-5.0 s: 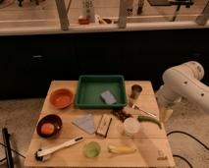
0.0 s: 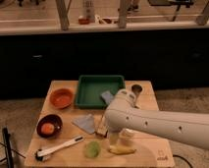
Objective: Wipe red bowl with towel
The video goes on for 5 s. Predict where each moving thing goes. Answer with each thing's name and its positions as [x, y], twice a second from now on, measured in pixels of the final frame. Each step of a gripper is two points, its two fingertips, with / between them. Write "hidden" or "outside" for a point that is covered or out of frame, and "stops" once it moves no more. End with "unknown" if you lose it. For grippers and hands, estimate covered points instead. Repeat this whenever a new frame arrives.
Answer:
robot's right gripper: [112, 144]/[107, 118] [104, 141]/[99, 116] [99, 140]/[95, 116] [98, 140]/[93, 117] [98, 140]/[93, 118] [98, 140]/[92, 119] [98, 140]/[92, 120] [99, 140]/[93, 120] [97, 139]/[90, 119] [95, 138]/[87, 118] [91, 134]/[83, 115]

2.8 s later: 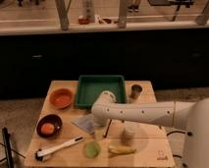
gray towel: [85, 123] [85, 123] [85, 123] [85, 123] [85, 123] [85, 123] [85, 123] [84, 125] [83, 122] [81, 119] [79, 116]
robot's right gripper: [98, 140]/[92, 119] [99, 140]/[92, 120] [99, 140]/[92, 120] [96, 138]/[88, 118] [92, 136]/[84, 116] [90, 134]/[81, 115] [90, 132]/[82, 116] [88, 126]/[85, 121] [87, 123]/[86, 122] [87, 122]/[86, 120] [86, 119]/[85, 118]

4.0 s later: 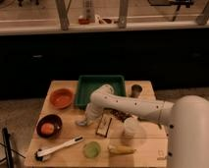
gray towel: [83, 122] [81, 119] [79, 116] [77, 113] [75, 110] [73, 107] [71, 104] [68, 102] [64, 101] [60, 101] [59, 100]
robot's right gripper: [87, 123]/[86, 122] [87, 122]/[86, 120] [86, 119]/[85, 118] [85, 114]/[84, 113] [82, 110]/[81, 109] [80, 107]/[79, 106] [76, 104]/[76, 103] [73, 102]/[72, 101] [68, 102]/[67, 101] [64, 102]/[63, 101] [63, 101]/[63, 100]

